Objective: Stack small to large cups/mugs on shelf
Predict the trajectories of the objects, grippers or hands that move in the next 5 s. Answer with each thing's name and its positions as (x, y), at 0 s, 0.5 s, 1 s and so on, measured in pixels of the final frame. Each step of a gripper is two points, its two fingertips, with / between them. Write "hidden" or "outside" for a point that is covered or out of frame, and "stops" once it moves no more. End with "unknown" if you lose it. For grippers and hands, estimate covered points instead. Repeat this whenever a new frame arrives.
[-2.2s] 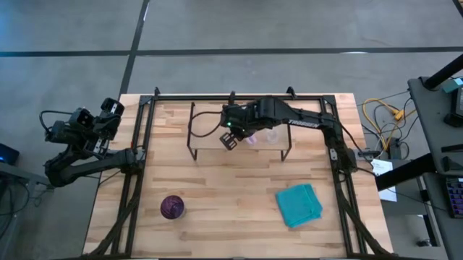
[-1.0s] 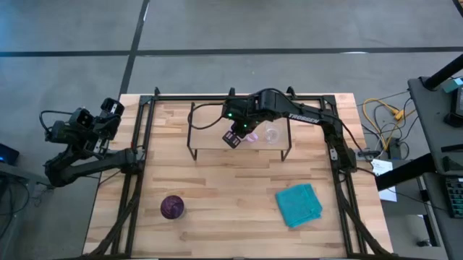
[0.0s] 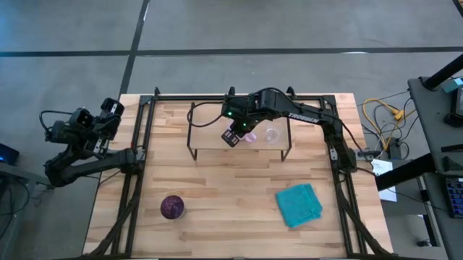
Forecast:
robot's left gripper: (118, 117)/(118, 119) (118, 117)/(118, 119) (118, 117)/(118, 119) (118, 117)/(118, 119) (118, 117)/(118, 119) (118, 117)/(118, 119) (111, 116)/(110, 118) (150, 144)/(149, 145) (152, 153)/(152, 154) (158, 154)/(158, 155) (170, 163)/(169, 165)
robot's right gripper: (235, 132)/(235, 132) (234, 133)/(237, 130) (230, 131)/(233, 128) (235, 130)/(238, 127) (229, 165)/(232, 161) (211, 189)/(213, 185) (211, 192)/(213, 188) (211, 192)/(213, 188) (213, 188)/(214, 185) (214, 182)/(215, 179) (214, 178)/(215, 174)

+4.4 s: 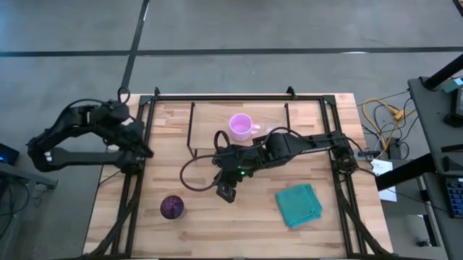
dark purple cup: (172, 207) (172, 207) (172, 207) (172, 207) (172, 207) (172, 207) (172, 207) (172, 207) (172, 207) (174, 202) (175, 196)
robot's left gripper: (156, 155)/(155, 156) (168, 161)/(168, 162) (167, 176)/(167, 178) (172, 200)/(172, 201) (173, 203)/(173, 205) (173, 201)/(173, 202) (170, 201)/(169, 203) (173, 196)/(173, 198) (179, 198)/(179, 199) (181, 198)/(181, 198) (177, 189)/(177, 189)
robot's right gripper: (214, 183)/(215, 180) (214, 178)/(215, 175) (214, 178)/(216, 175) (224, 179)/(225, 176) (227, 183)/(228, 179) stops

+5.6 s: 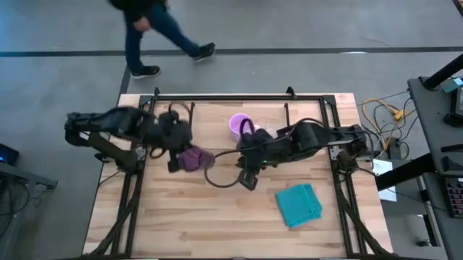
dark purple cup: (196, 160) (201, 125) (206, 124) (210, 124) stops
robot's left gripper: (188, 144)/(188, 144) (194, 113)/(194, 113) (200, 113)/(200, 113) (204, 109)/(205, 112) (203, 107)/(204, 110) (197, 103)/(198, 107) (175, 99)/(176, 103) (155, 108)/(156, 112) (132, 106)/(133, 109) (107, 110)/(107, 113) (123, 117)/(122, 121)
robot's right gripper: (237, 166)/(238, 162) (241, 158)/(243, 154) (249, 157)/(251, 154) (250, 157)/(252, 154) (250, 157)/(252, 154) (252, 157)/(254, 153) (265, 142)/(267, 139) (275, 142)/(276, 139) (310, 127)/(311, 123) (324, 145)/(322, 141) (312, 162)/(310, 159)

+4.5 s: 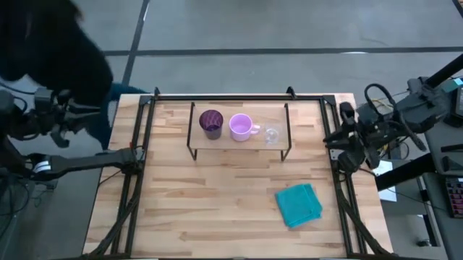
robot's left gripper: (107, 110)/(107, 113) (123, 117)/(122, 121) (142, 128)/(141, 131) (153, 137)/(152, 140) (167, 137)/(167, 140) (176, 138)/(175, 141) (179, 143)/(178, 146) stops
robot's right gripper: (324, 145)/(322, 141) (312, 162)/(310, 159) (309, 167)/(307, 163) (305, 174)/(302, 171) (301, 177)/(298, 174) (299, 178)/(297, 175) (294, 175)/(292, 172) (291, 176)/(290, 173) (290, 176)/(289, 173) (289, 178)/(288, 175) (290, 180)/(289, 177)

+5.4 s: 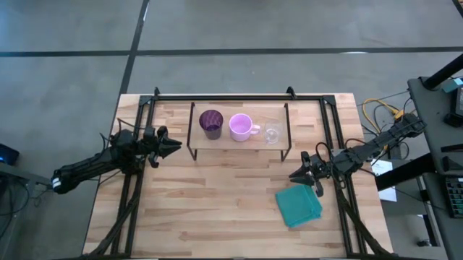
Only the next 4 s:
robot's right gripper: (290, 180)/(289, 177) (298, 181)/(296, 178) (303, 183)/(301, 180) (310, 192)/(307, 189) stops

